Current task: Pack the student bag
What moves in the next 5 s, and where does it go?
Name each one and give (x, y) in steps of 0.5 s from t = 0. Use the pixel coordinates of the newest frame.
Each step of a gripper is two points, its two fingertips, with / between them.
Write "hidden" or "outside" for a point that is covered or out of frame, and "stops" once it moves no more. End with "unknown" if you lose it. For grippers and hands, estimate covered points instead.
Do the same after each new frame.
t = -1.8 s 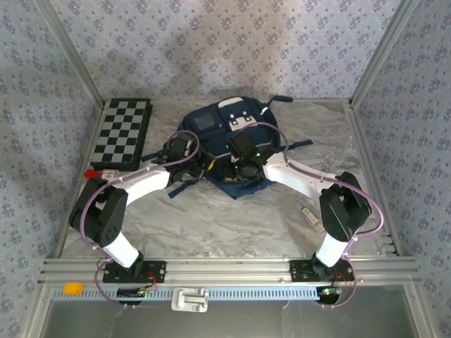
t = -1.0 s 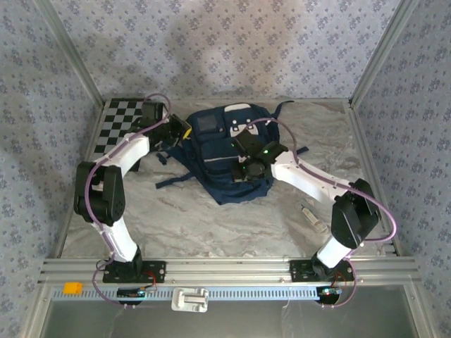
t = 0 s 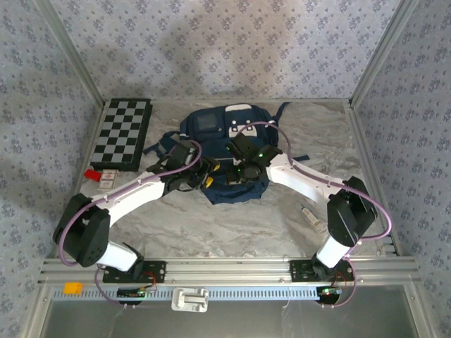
navy blue backpack: (229, 150) (229, 150) (229, 148) (221, 146) (216, 146) (222, 146) (224, 146) (220, 147) (218, 151) stops
robot's left gripper: (212, 178)/(217, 167) (219, 185)/(223, 175) (217, 172)/(217, 172) (195, 161)/(195, 161) (180, 148)/(182, 144) (193, 173)/(198, 163) (204, 171)/(204, 170) (190, 167)/(190, 166) (182, 167)/(185, 161) (182, 166)/(190, 156) (179, 168)/(199, 154)
robot's right gripper: (231, 178)/(232, 178) (231, 179)/(231, 179) (232, 179)/(232, 179) (237, 174)/(237, 174) (232, 171)/(232, 170) (221, 179)/(221, 179) (222, 180)/(222, 180) (228, 175)/(229, 175) (239, 171)/(244, 169) (225, 157)/(235, 158) (223, 158)/(227, 158)

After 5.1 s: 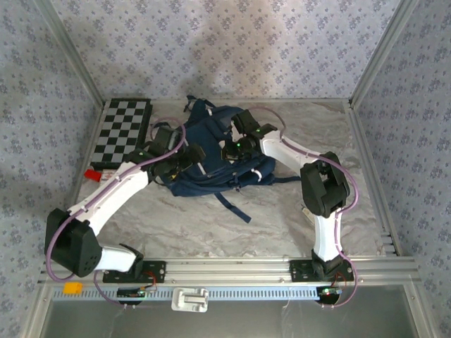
navy blue backpack: (216, 151) (215, 151) (215, 151) (214, 151) (214, 150) (215, 149) (216, 147) (220, 146) (225, 146) (228, 144) (226, 140)
robot's left gripper: (178, 170)/(199, 156) (188, 179)/(213, 169) (195, 178)/(218, 166) (192, 179)/(212, 167) (192, 177)/(205, 171) (197, 172)/(205, 169) (198, 167)/(200, 166) (197, 167)/(198, 166) (196, 168)/(196, 168) (197, 165)/(197, 165) (227, 181)/(227, 181)
robot's right gripper: (224, 158)/(225, 158) (223, 149)/(224, 149) (223, 148)/(224, 148) (223, 147)/(223, 147) (222, 147)/(222, 147) (222, 146)/(222, 146) (221, 145)/(222, 145) (227, 144)/(227, 144) (230, 145)/(230, 145) (233, 145)/(233, 145) (233, 134)/(239, 137)

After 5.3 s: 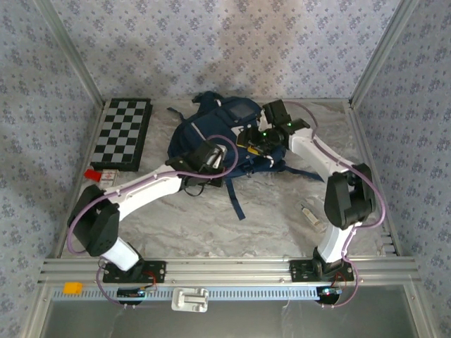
robot's left gripper: (221, 175)/(221, 175) (197, 158)/(197, 158) (194, 162)/(198, 161) (201, 168)/(217, 167) (209, 165)/(223, 162) (213, 165)/(220, 163) (214, 163)/(214, 163) (202, 163)/(202, 163) (233, 163)/(233, 163) (230, 163)/(230, 163) (218, 172)/(218, 172)
robot's right gripper: (238, 144)/(248, 149) (220, 151)/(230, 158) (225, 154)/(229, 158) (228, 148)/(228, 148) (229, 146)/(229, 146) (228, 145)/(228, 145) (228, 144)/(228, 144) (233, 147)/(233, 148) (244, 131)/(249, 137) (233, 150)/(239, 156) (245, 150)/(245, 150)

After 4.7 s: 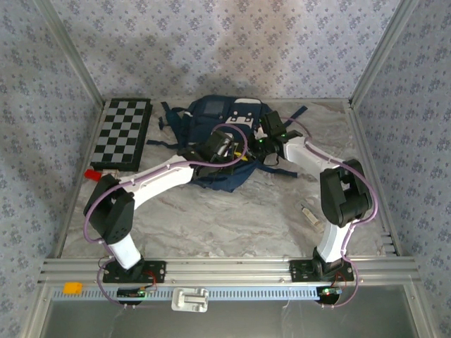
navy blue backpack: (223, 139) (230, 143) (233, 146) (233, 146) (233, 146) (232, 148) (229, 146) (225, 144) stops
robot's left gripper: (229, 163)/(229, 163) (209, 172)/(209, 172) (229, 162)/(240, 164) (240, 163)/(246, 165) (237, 164)/(237, 164) (201, 166)/(201, 166) (220, 169)/(220, 169) (198, 162)/(198, 162) stops
robot's right gripper: (236, 153)/(238, 154) (249, 151)/(249, 151) (250, 150)/(250, 150) (248, 150)/(248, 150) (248, 150)/(248, 150) (254, 150)/(255, 150) (256, 135)/(256, 135) (257, 139)/(257, 139) (246, 134)/(253, 142) (227, 137)/(234, 145) (235, 143)/(235, 143)

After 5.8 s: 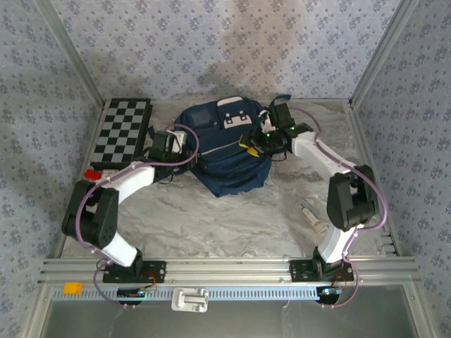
small clear glue bottle: (313, 219) (308, 218) (303, 218) (299, 217) (295, 214) (288, 211) (287, 210) (288, 207) (287, 203) (278, 193) (258, 174)
robot's left gripper: (185, 157)/(194, 157) (214, 179)/(226, 177) (230, 186)/(243, 184) (216, 175)/(228, 173) (214, 176)/(226, 174) (211, 173)/(222, 171) (207, 173)/(218, 171) (215, 158)/(232, 168) (218, 152)/(231, 163) (224, 152)/(224, 152) (232, 142)/(233, 143)
robot's right gripper: (241, 144)/(248, 150) (298, 180)/(314, 196) (304, 200)/(320, 221) (287, 207)/(304, 222) (280, 208)/(302, 215) (282, 214)/(298, 218) (283, 213)/(295, 216) (281, 204)/(293, 207) (280, 201)/(291, 205) (277, 196)/(287, 198) (249, 166)/(260, 169)

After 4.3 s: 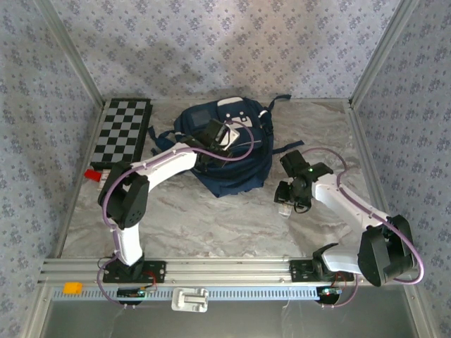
navy blue backpack: (225, 144) (223, 146) (227, 151) (229, 154) (228, 154) (228, 153) (230, 153) (231, 153) (239, 153) (248, 154) (248, 154)
small clear glue bottle: (287, 202) (265, 180) (248, 164) (240, 159) (235, 157) hidden hidden hidden hidden hidden hidden
robot's left gripper: (221, 151)/(226, 155) (227, 141)/(227, 141) (234, 142)/(234, 143) (232, 142)/(232, 142) (230, 142)/(230, 142) (227, 153)/(239, 152) (200, 154)/(210, 148) (210, 160)/(213, 157) (230, 162)/(230, 162) stops
robot's right gripper: (280, 201)/(290, 203) (259, 179)/(269, 182) (243, 158)/(255, 164) (241, 161)/(249, 166) (233, 157)/(237, 160) (256, 166)/(265, 171) (242, 182)/(252, 186) (250, 168)/(259, 173) (240, 181)/(254, 184) (238, 179)/(246, 181) (240, 179)/(244, 180)

